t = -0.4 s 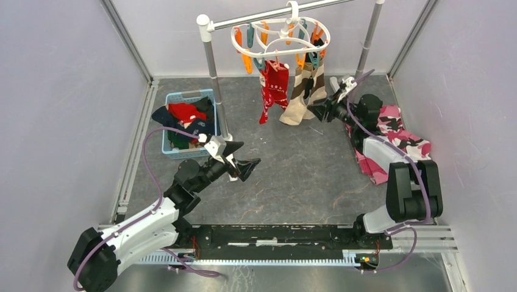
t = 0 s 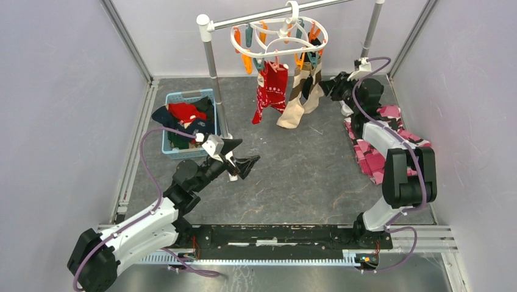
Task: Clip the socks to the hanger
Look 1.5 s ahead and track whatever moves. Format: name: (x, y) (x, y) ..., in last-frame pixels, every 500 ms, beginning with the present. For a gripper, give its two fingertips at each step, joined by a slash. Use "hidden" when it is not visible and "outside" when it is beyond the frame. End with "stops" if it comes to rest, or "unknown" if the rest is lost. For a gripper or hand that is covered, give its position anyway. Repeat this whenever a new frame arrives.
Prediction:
red patterned sock: (271, 89) (281, 96) stops
robot's left gripper: (243, 140)/(258, 154) (240, 138)/(257, 151) (229, 126)/(245, 133) (187, 112)/(208, 114)
robot's right gripper: (321, 82)/(326, 82) (327, 86)/(334, 85) (353, 109)/(377, 98) (363, 101)/(392, 91)

